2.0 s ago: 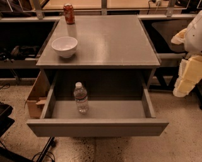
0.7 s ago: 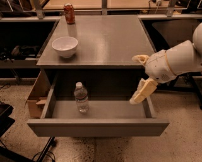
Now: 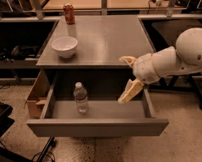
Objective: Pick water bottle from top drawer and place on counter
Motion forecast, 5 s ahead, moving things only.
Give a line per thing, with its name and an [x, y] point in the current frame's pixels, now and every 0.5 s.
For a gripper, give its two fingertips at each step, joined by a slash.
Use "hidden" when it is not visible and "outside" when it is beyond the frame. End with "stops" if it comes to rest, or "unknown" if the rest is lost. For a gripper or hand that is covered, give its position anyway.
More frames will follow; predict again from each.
clear plastic water bottle: [81, 98] [81, 98] [81, 98] [81, 98] [81, 98] [81, 98] [80, 97] [82, 90] [86, 77] [93, 52] [97, 28]
robot gripper with yellow fingers: [120, 101]/[121, 59] [108, 107]/[113, 68] [96, 109]/[104, 74] [87, 107]/[97, 76] [79, 106]/[90, 76] [74, 102]/[83, 82] [72, 98]/[79, 87] [74, 92]/[81, 81] [77, 79]/[85, 66] [85, 54]/[94, 41] [89, 29]/[98, 18]

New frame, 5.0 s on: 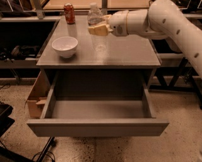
clear plastic water bottle: [97, 28] [101, 13] [103, 8] [105, 9] [105, 15] [104, 21] stops
robot gripper with yellow fingers: [89, 29]/[98, 18] [93, 12]/[101, 5] [95, 7]/[103, 1] [97, 9]/[104, 3] [98, 15]/[105, 9] [98, 20]/[105, 15] [98, 20]/[105, 16] [98, 20]/[105, 16] [95, 23]/[110, 15] [93, 25]/[116, 12] [98, 19]/[120, 7]

